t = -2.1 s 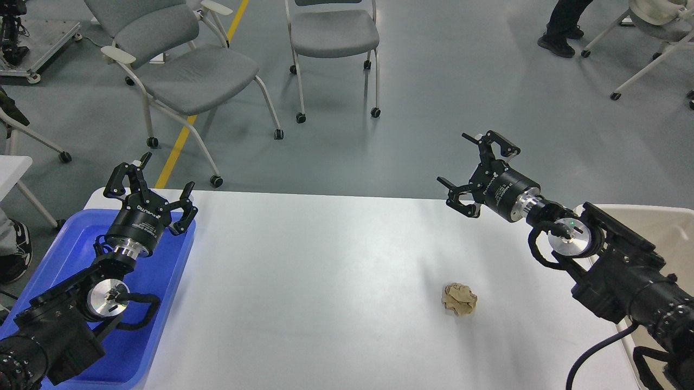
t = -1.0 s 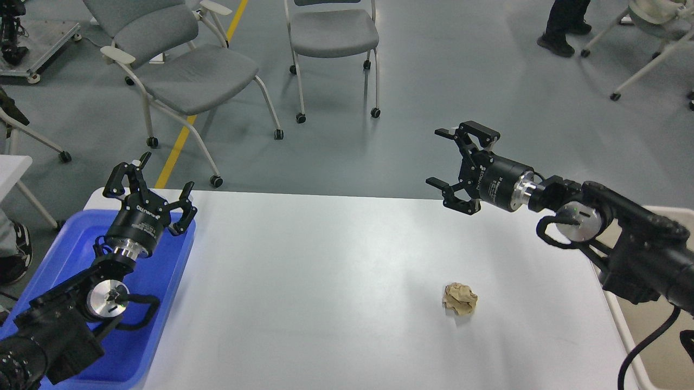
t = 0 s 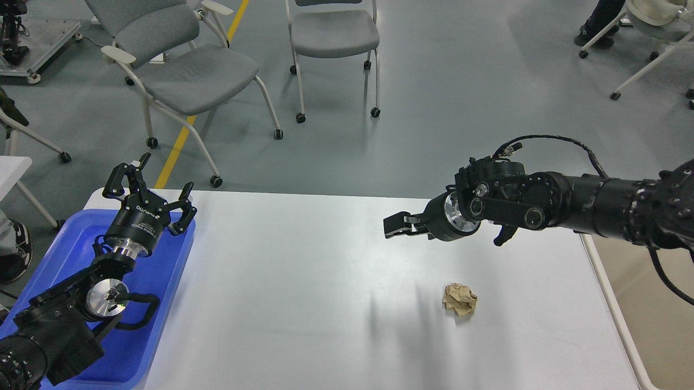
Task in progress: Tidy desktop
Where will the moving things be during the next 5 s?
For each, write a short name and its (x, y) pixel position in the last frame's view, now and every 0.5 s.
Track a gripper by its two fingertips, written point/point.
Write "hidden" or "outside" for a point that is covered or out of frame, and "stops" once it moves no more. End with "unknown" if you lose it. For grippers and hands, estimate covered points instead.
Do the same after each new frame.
crumpled brown paper ball: (460, 299) (460, 299) (460, 299) (460, 299) (458, 299) (455, 300) (476, 285) (499, 255) (541, 215) (599, 171) (678, 186)
robot's right gripper: (382, 225)/(421, 228) (414, 260)/(451, 253) (430, 279)/(468, 272) (431, 287)/(468, 283) (431, 286)/(463, 284) (443, 288)/(447, 288) (467, 275)/(467, 275) (493, 246)/(493, 246) (525, 203)/(525, 203) (606, 159)/(606, 159) outside

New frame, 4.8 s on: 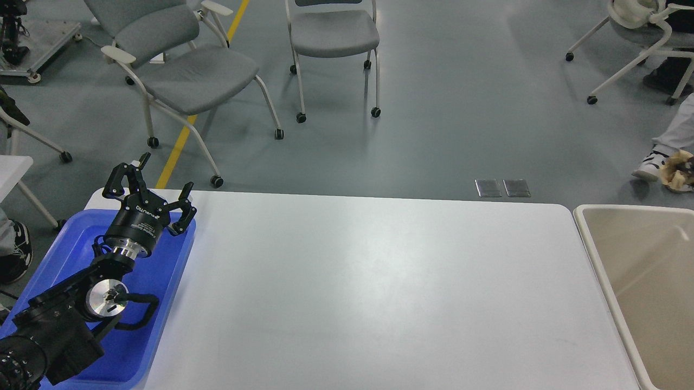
crumpled brown paper ball: (678, 171) (680, 214) (681, 256) (673, 273) hidden hidden hidden hidden hidden hidden hidden
robot's right gripper: (677, 159)/(677, 159) outside outside (677, 286)/(677, 286) (686, 278)/(662, 314) (689, 261)/(665, 298) (645, 173)/(615, 209) (537, 104)/(507, 144) (478, 108)/(449, 148) (469, 116)/(440, 156) (470, 122)/(441, 160)

